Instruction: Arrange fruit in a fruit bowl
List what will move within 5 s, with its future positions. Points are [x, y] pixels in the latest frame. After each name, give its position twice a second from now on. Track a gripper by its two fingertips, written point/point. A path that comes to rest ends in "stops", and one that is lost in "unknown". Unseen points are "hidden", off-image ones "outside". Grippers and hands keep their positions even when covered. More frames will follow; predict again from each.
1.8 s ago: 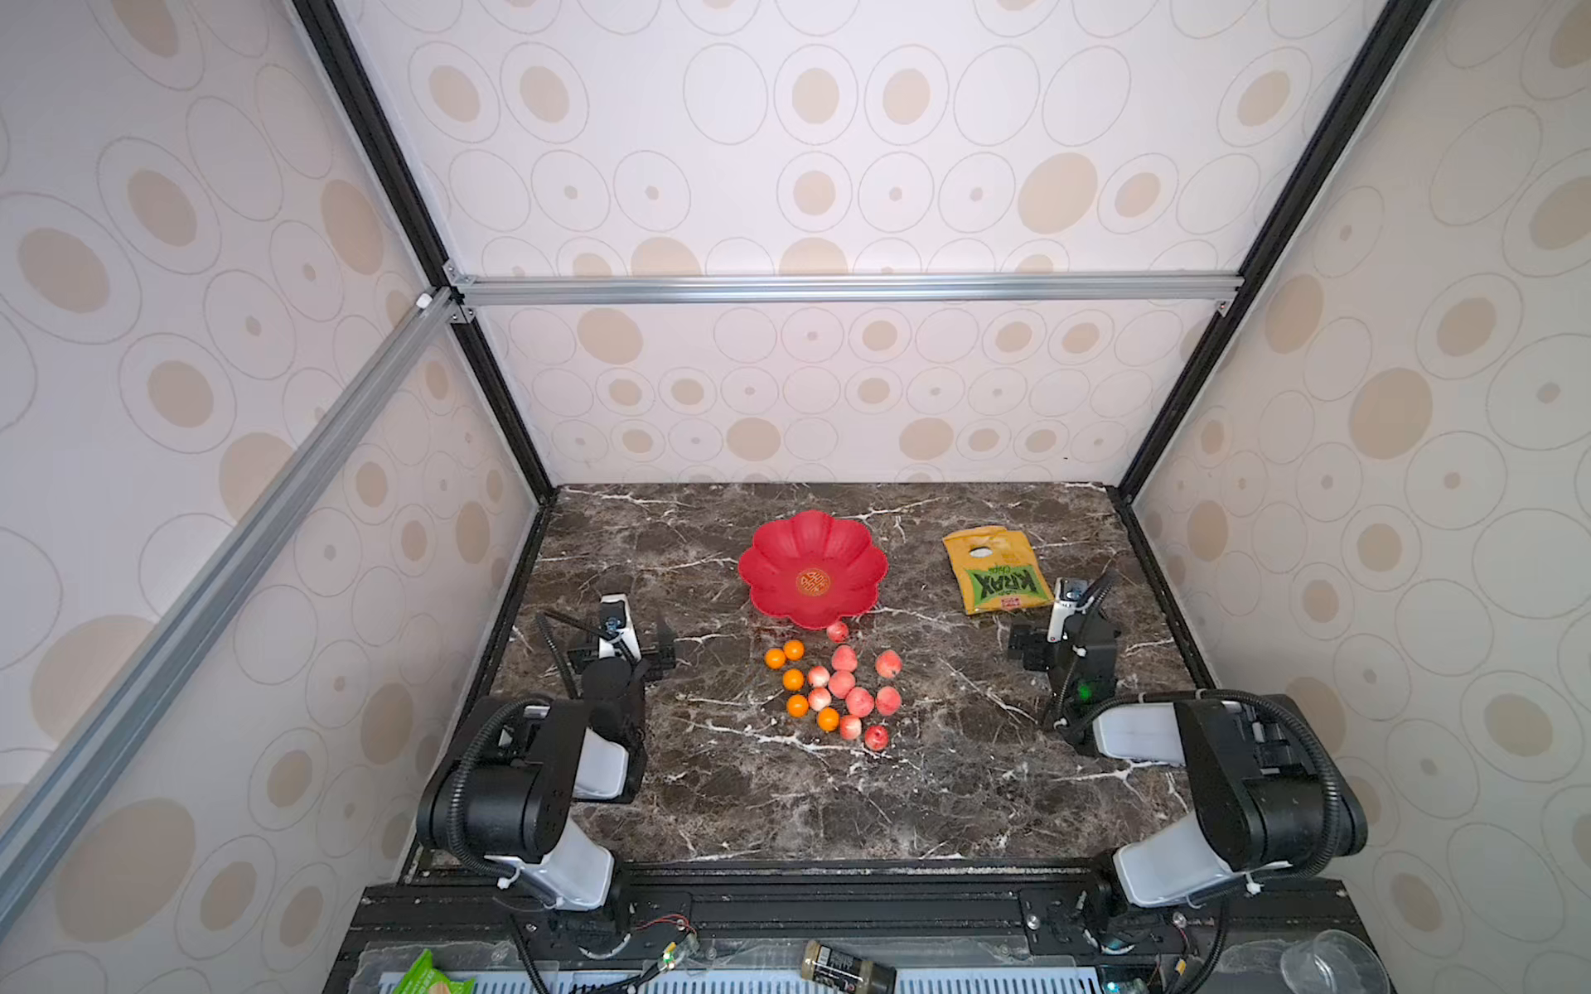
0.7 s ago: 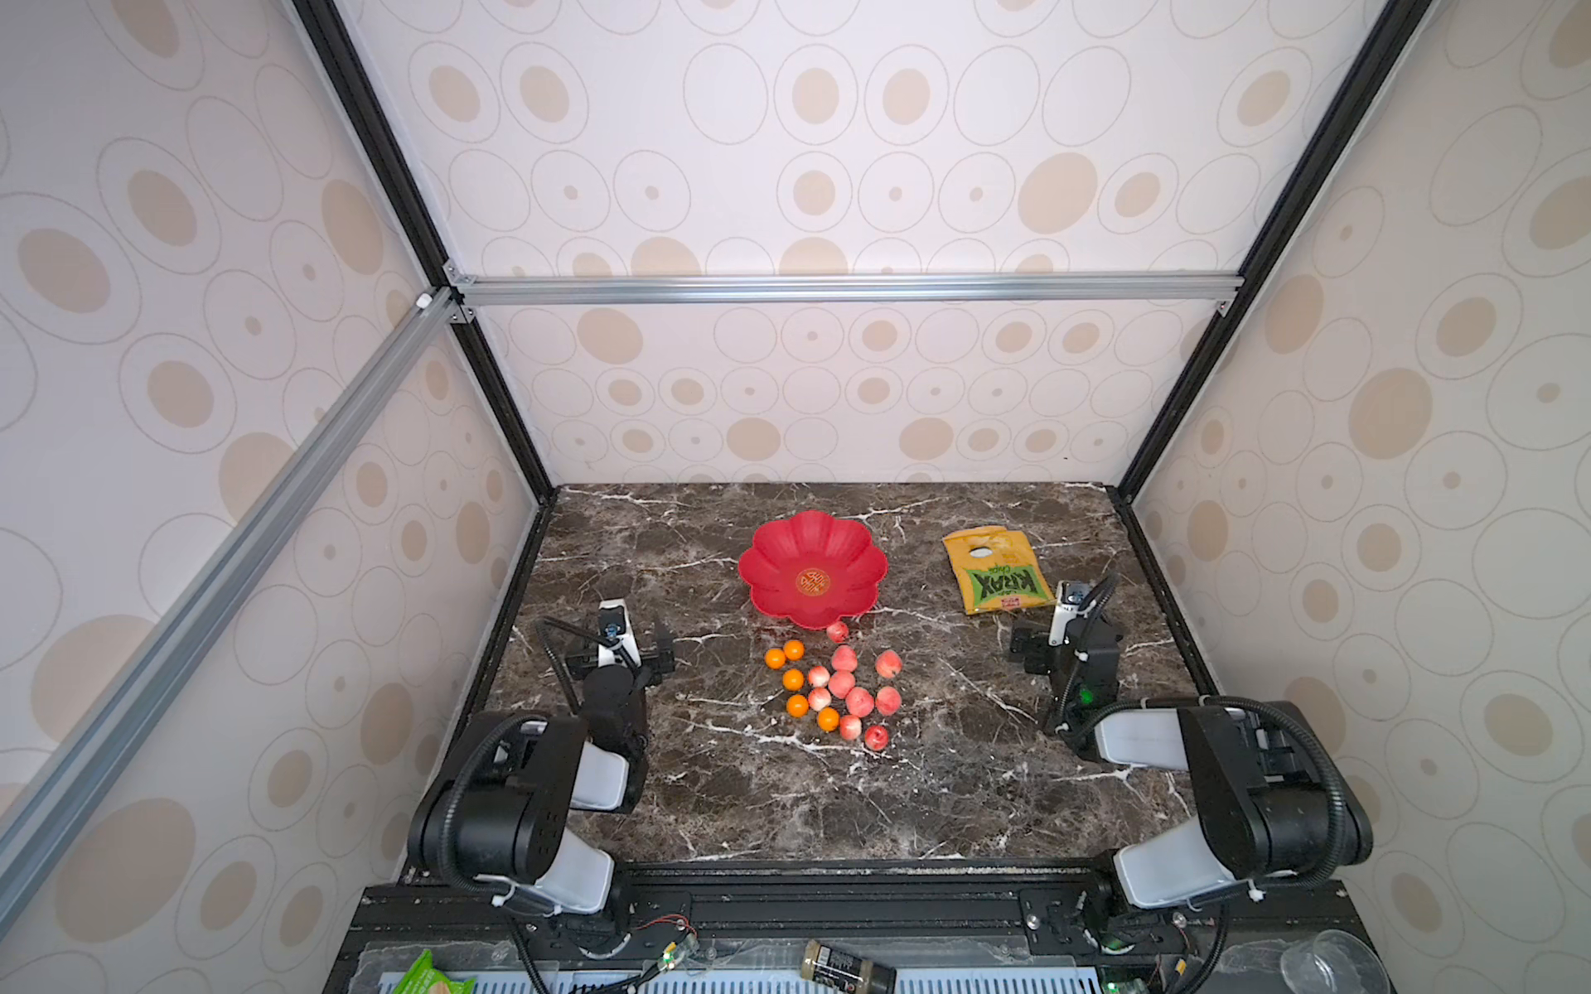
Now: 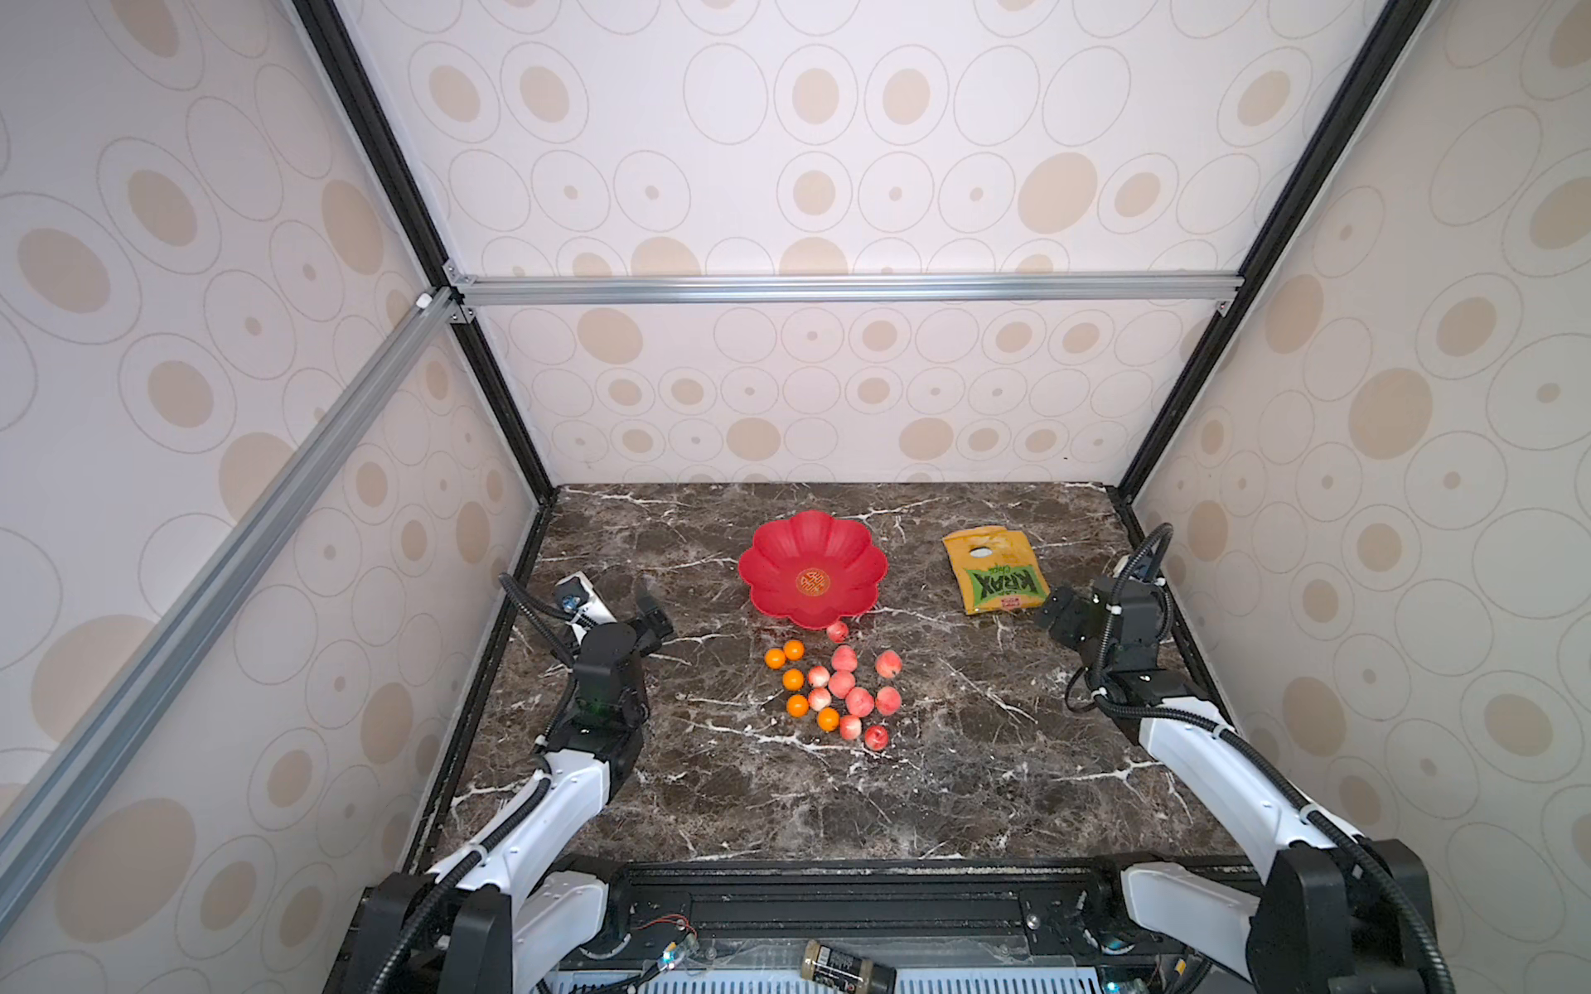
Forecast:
left gripper: [639, 577]/[602, 589] [694, 616]/[674, 616] [795, 651]/[783, 639] [860, 678]/[850, 659] [855, 710]/[848, 689] [845, 735]/[846, 713] stops
right gripper: [1044, 611]/[1062, 591] [999, 624]/[1014, 601] [917, 651]/[932, 631] [907, 676]/[920, 654] [886, 708]/[902, 691] [872, 728]/[895, 716] [866, 736]/[893, 728] stops

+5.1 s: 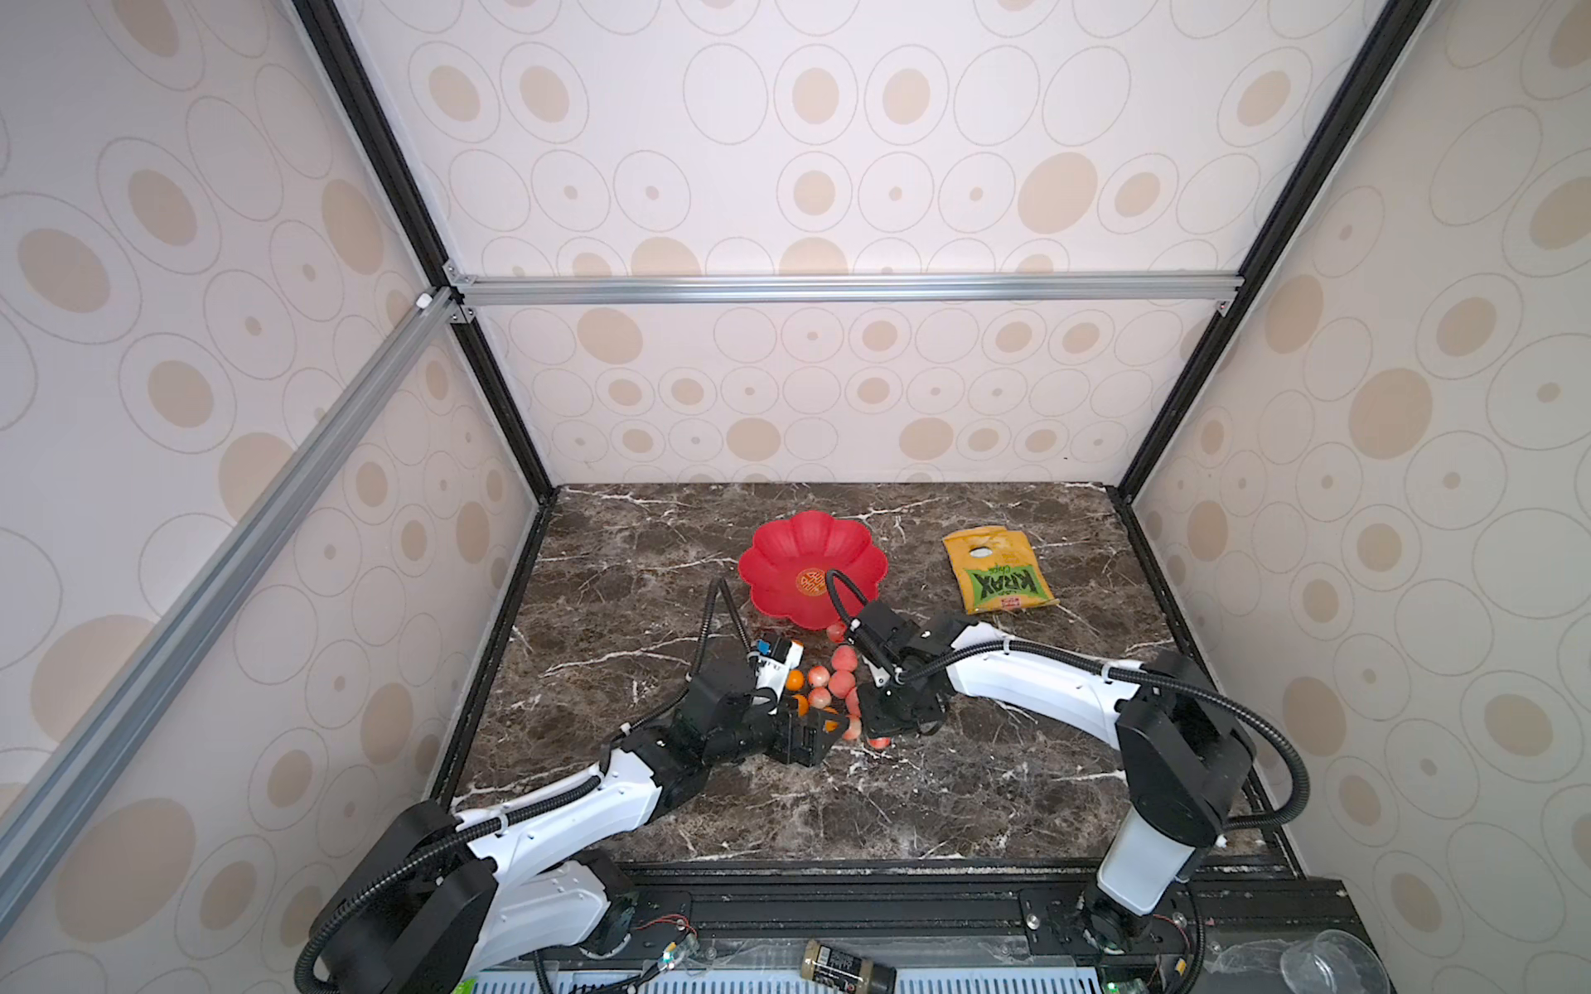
small red apple: [878, 736] hidden hidden hidden hidden hidden hidden hidden [838, 567] stops
left gripper: [843, 743]/[848, 721] [855, 708]/[855, 683] [838, 631]/[833, 609] [829, 584]/[820, 561] [825, 559]/[817, 536] [818, 553]/[811, 533] [820, 559]/[813, 539] [820, 559]/[813, 539] [820, 559]/[813, 539] [820, 559]/[813, 539] [818, 544]/[809, 524]
right gripper: [868, 736]/[890, 731] [873, 698]/[895, 693] [850, 626]/[873, 621] [840, 579]/[862, 574] [832, 560]/[855, 555] [828, 569]/[850, 564] [828, 569]/[850, 564] [828, 567]/[851, 562] [828, 567]/[852, 564] [830, 564]/[857, 562] [854, 555]/[879, 553]

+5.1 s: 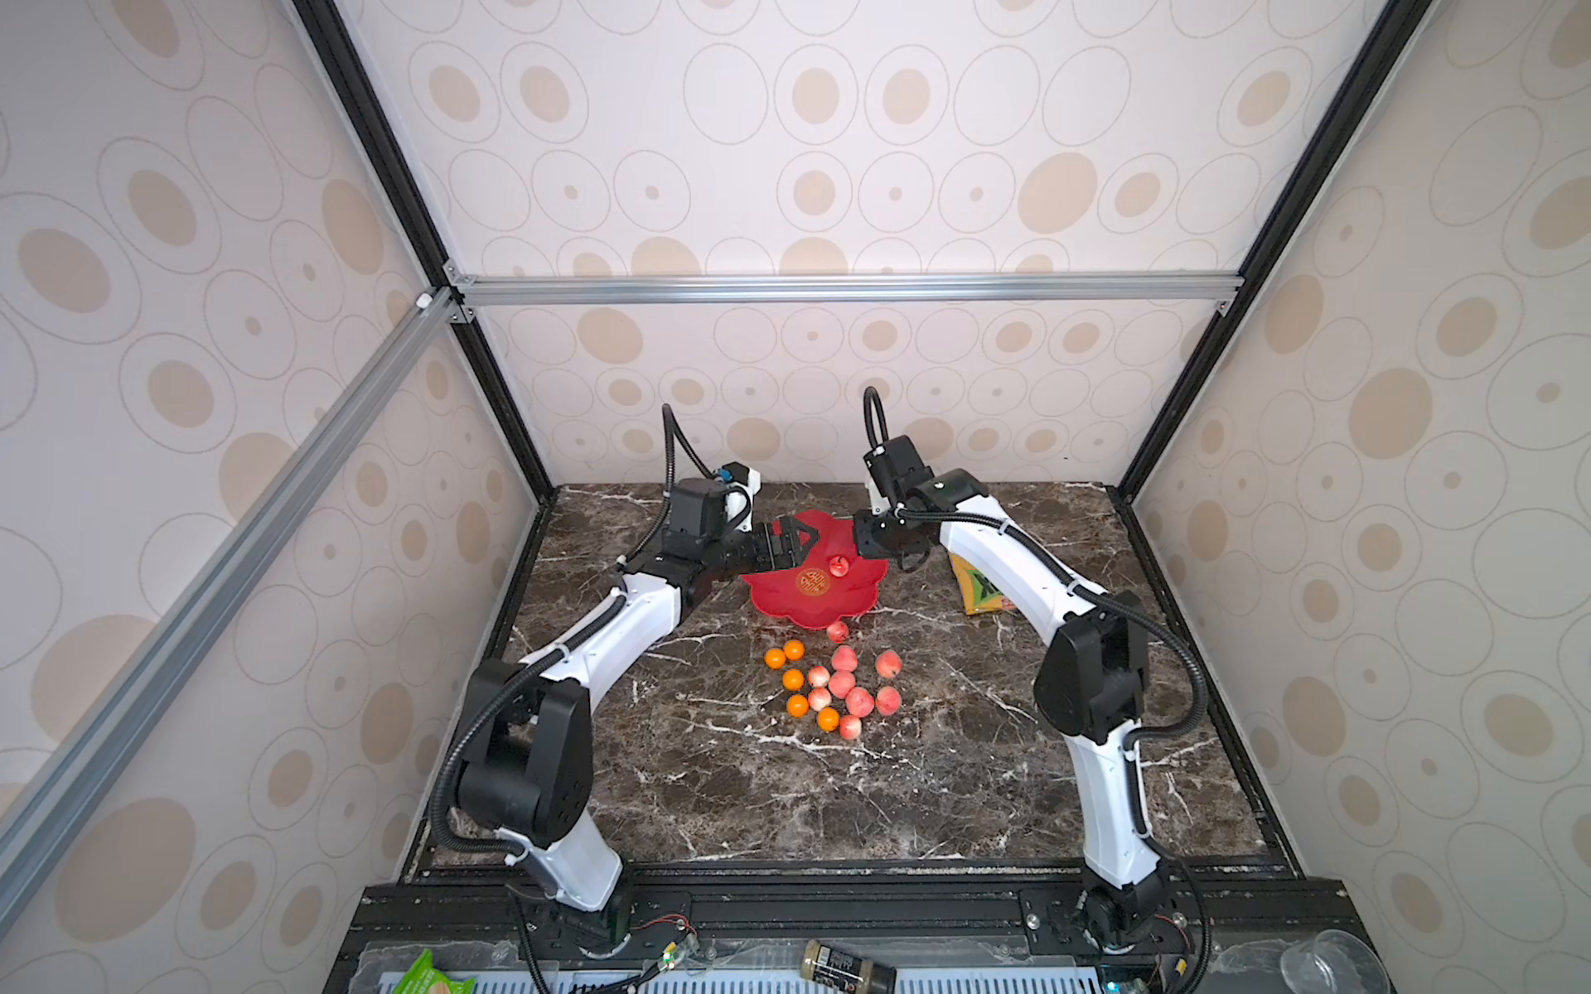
left gripper: [818, 542]/[808, 522] [810, 616]/[800, 594] [776, 703]/[763, 683] [761, 741]/[741, 723] stops
right gripper: [858, 554]/[883, 552] [873, 624]/[897, 619] [833, 691]/[858, 681] [810, 741]/[840, 731] [810, 751]/[840, 739] [812, 755]/[842, 741] [815, 759]/[845, 739] [818, 760]/[848, 734] [821, 757]/[848, 727] stops

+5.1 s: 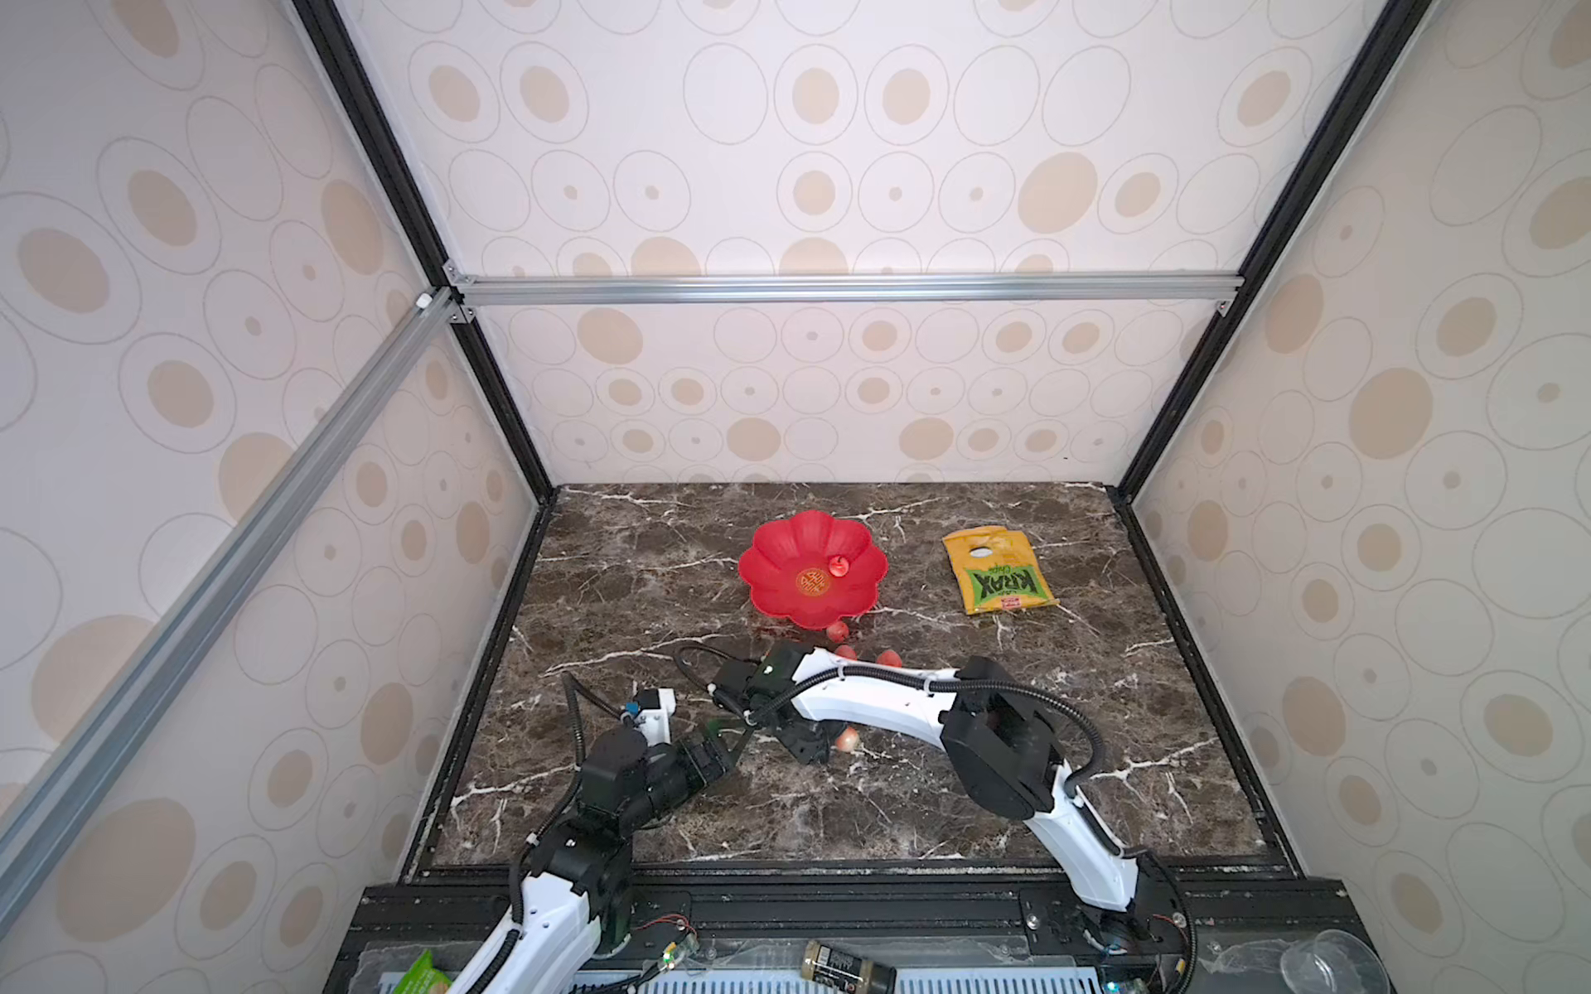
small red-and-cream apple: [845, 738] [845, 737] [845, 729] [841, 711] [837, 679] [846, 633] [848, 597] [850, 576] stops
left gripper: [753, 736]/[733, 721] [755, 732]/[736, 716] [765, 711]/[748, 693] [779, 673]/[765, 654] [795, 626]/[783, 607] [816, 581]/[806, 563] [829, 560]/[819, 540] stops
right gripper: [830, 748]/[850, 726] [831, 747]/[850, 724] [832, 738]/[851, 717] [828, 716]/[851, 701] [825, 683]/[848, 669] [833, 633]/[858, 626] [836, 595]/[861, 590] [837, 574]/[862, 571] stops

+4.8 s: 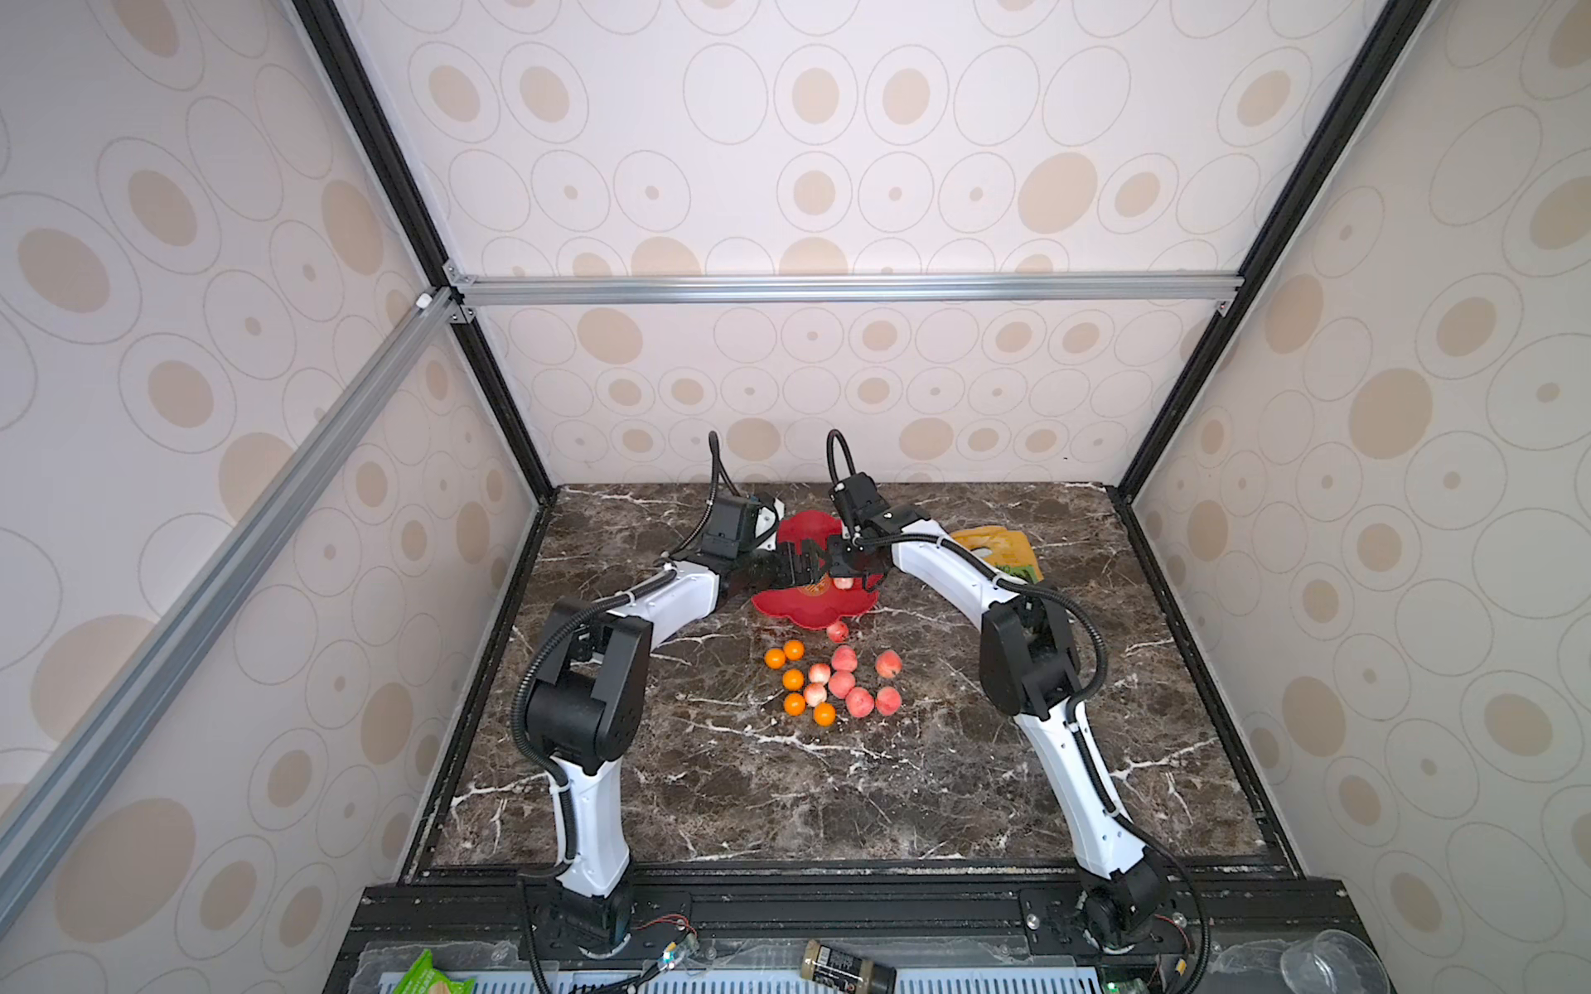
left gripper: [828, 564]/[818, 544] [828, 564]/[818, 544] [828, 556]/[818, 536] [826, 565]/[816, 545] [812, 604]/[801, 584] [789, 637]/[776, 617] [772, 646]/[758, 626] [757, 654]/[742, 634] stops
right gripper: [830, 579]/[855, 574] [830, 574]/[863, 572] [846, 568]/[875, 565] [857, 585]/[884, 580] [849, 626]/[874, 615] [827, 646]/[853, 633] [814, 657]/[840, 643] [803, 668]/[830, 654] stops

